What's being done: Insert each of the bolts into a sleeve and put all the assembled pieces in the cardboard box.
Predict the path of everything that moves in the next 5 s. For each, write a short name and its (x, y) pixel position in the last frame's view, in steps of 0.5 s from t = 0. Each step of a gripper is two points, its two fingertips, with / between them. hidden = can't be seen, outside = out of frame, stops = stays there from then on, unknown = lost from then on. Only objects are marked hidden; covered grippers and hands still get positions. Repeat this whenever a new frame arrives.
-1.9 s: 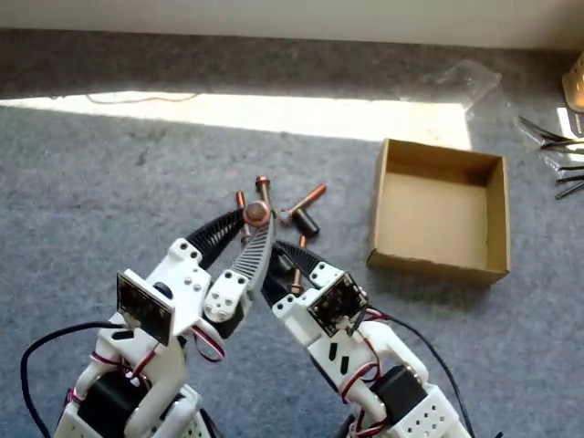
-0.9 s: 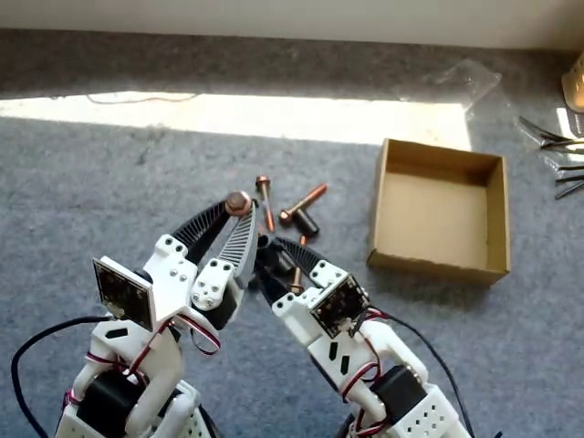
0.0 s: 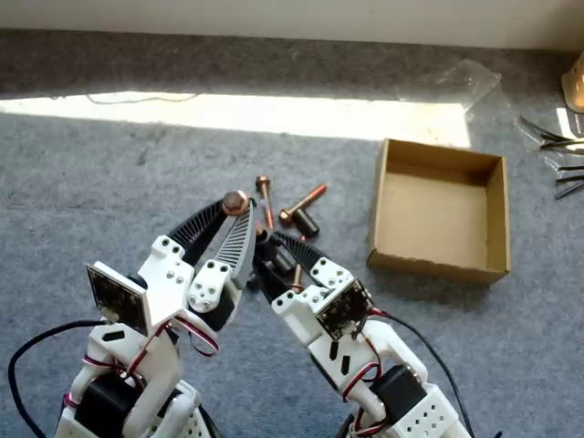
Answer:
copper flange bolt: (246, 215) (253, 221) (254, 222) (257, 225) (262, 231) (266, 235) (263, 234) (262, 237) (263, 238) (268, 251) (268, 251)
left gripper: (226, 201)/(252, 201) (235, 206)/(260, 208) (235, 206)/(261, 209) (238, 210)/(264, 213) (244, 215)/(268, 218) (248, 220)/(271, 223) (244, 218)/(269, 222) (242, 215)/(270, 221) (243, 214)/(272, 221) (247, 214)/(280, 226) (247, 213)/(289, 229)

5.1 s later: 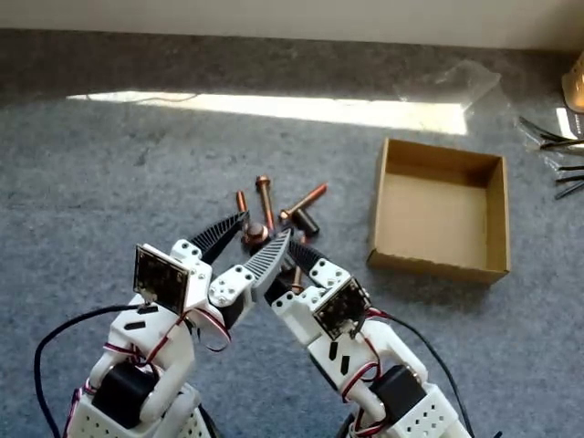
copper flange bolt: (268, 251) (268, 252) (274, 248) (303, 233) (334, 220) (378, 212) (420, 206) (427, 193) (423, 177) (411, 184) (406, 198)
black cylindrical sleeve: (267, 248) (266, 248) (272, 245) (301, 230) (333, 217) (379, 209) (421, 204) (428, 192) (424, 175) (411, 178) (406, 190)
left gripper: (247, 213)/(291, 229) (213, 193)/(257, 204) (169, 183)/(179, 183) (157, 187)/(163, 187) (150, 196)/(155, 196) (154, 203)/(159, 203) (160, 199)/(164, 199) (161, 199)/(165, 199) (162, 201)/(167, 201) stops
right gripper: (257, 253)/(276, 236) (254, 252)/(274, 235) (260, 247)/(282, 235) (289, 232)/(312, 220) (321, 217)/(345, 208) (368, 206)/(392, 202) (410, 199)/(434, 198) (416, 187)/(441, 186) (410, 173)/(436, 171) (400, 177)/(424, 176) (396, 191)/(419, 189)

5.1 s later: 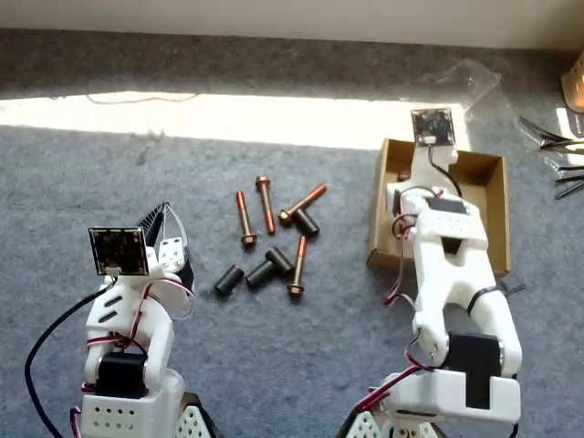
copper flange bolt: (405, 201) hidden hidden hidden (407, 215) hidden hidden hidden (407, 215) stops
black cylindrical sleeve: (405, 193) hidden hidden hidden (407, 206) hidden hidden hidden (407, 206) stops
right gripper: (395, 193)/(418, 192) (395, 205)/(417, 203) (395, 207)/(420, 204) (394, 205)/(424, 202) (401, 171)/(434, 170) (384, 149)/(419, 145) (359, 168)/(393, 161) (335, 196)/(366, 186) (311, 223)/(339, 211) (306, 235)/(335, 223) (317, 230)/(346, 218)

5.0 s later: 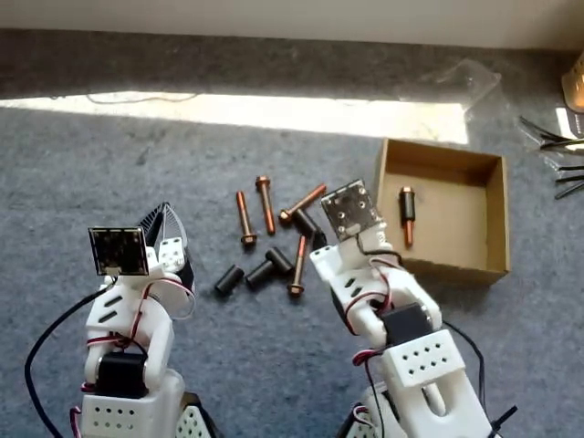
right gripper: (317, 230)/(346, 218) (320, 214)/(351, 203) (305, 210)/(335, 197) (298, 218)/(327, 204) (296, 224)/(322, 210) (295, 231)/(318, 214) (295, 230)/(316, 215) (299, 227)/(317, 214) (305, 218)/(322, 205) (305, 206)/(324, 194) (301, 195)/(322, 181)

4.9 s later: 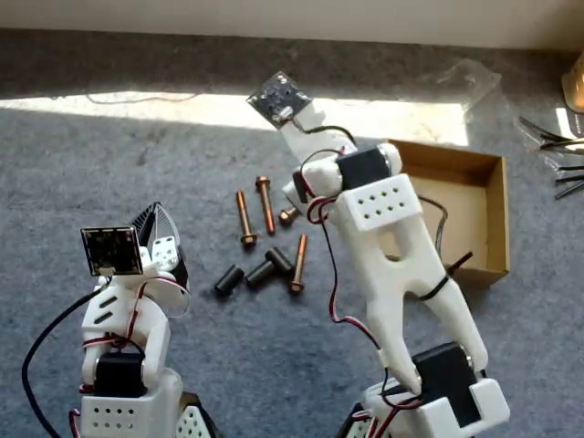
black cylindrical sleeve: hidden (318, 187) (335, 203) (348, 227) (345, 244) (339, 250) (332, 250) (327, 250) (319, 240) (310, 235) (297, 236)
right gripper: (299, 195)/(319, 182) (309, 195)/(330, 179) (321, 212)/(345, 194) (334, 234)/(359, 217) (330, 249)/(355, 233) (326, 255)/(349, 240) (320, 255)/(342, 239) (315, 254)/(336, 239) (308, 243)/(328, 228) (298, 236)/(320, 224) (285, 238)/(307, 226)

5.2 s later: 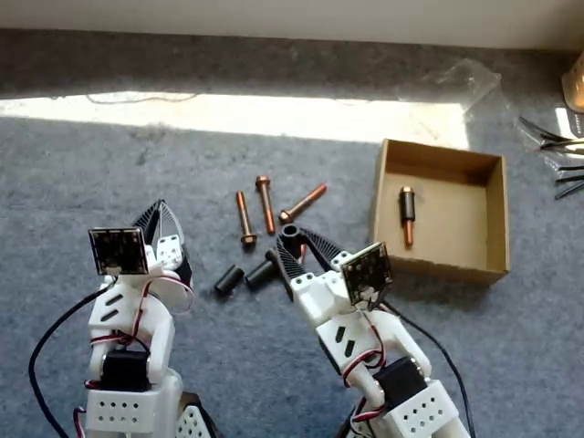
black cylindrical sleeve: (291, 238) (306, 211) (306, 210) (313, 211) (333, 203) stops
left gripper: (159, 201)/(163, 201) (169, 199)/(173, 199) (169, 191)/(174, 191) (166, 173)/(171, 173) (178, 156)/(183, 157) (189, 149)/(196, 150) (201, 142)/(209, 144) (210, 139)/(221, 141) (212, 152)/(228, 155) (219, 163)/(240, 167) (245, 170)/(270, 176)
right gripper: (279, 241)/(301, 229) (292, 211)/(318, 199) (293, 210)/(318, 198) (300, 209)/(324, 198) (319, 203)/(345, 193) stops

